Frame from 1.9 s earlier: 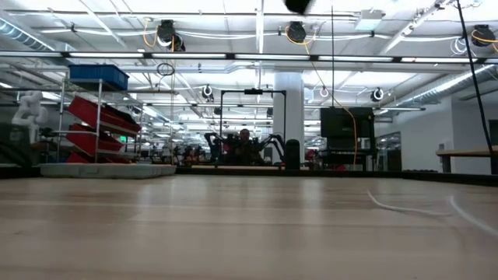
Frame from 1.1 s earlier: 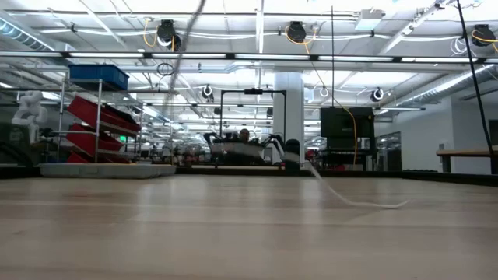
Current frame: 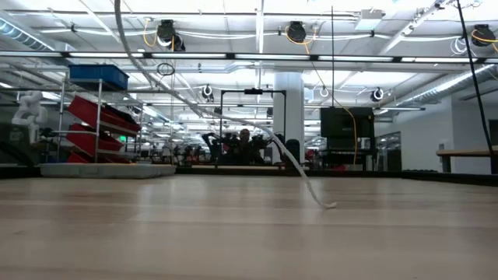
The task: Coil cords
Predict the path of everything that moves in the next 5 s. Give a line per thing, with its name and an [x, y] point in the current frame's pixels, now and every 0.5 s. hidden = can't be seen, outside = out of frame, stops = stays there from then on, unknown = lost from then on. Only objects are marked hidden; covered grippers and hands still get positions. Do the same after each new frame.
white cord: [209, 113] [237, 93] [275, 100] [313, 106] [350, 113] [362, 122] [373, 131] [381, 169] [381, 168] [378, 159] [382, 170]

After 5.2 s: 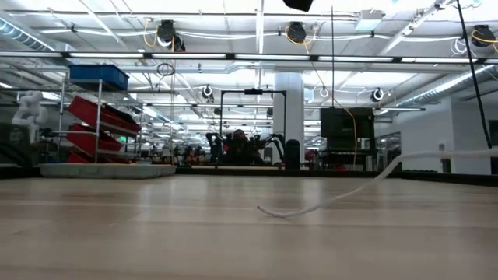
white cord: [383, 174] [379, 158] [380, 163] [380, 164] [379, 164] [379, 165] [378, 161] [349, 138] [185, 86] [150, 59] [155, 40]

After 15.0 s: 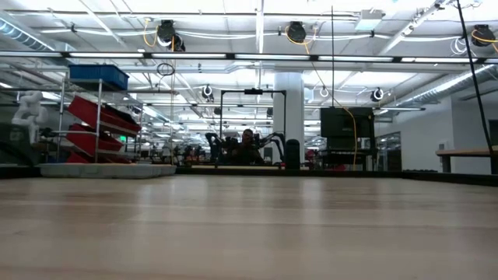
white cord: hidden hidden hidden hidden hidden [375, 148] [420, 148] [389, 140] [393, 140] [407, 141] [398, 142]

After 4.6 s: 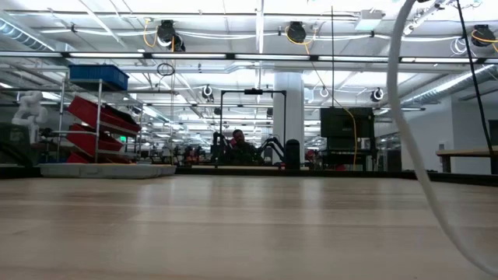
white cord: [409, 142] [395, 143] [380, 144] [368, 145] hidden hidden hidden hidden hidden hidden hidden

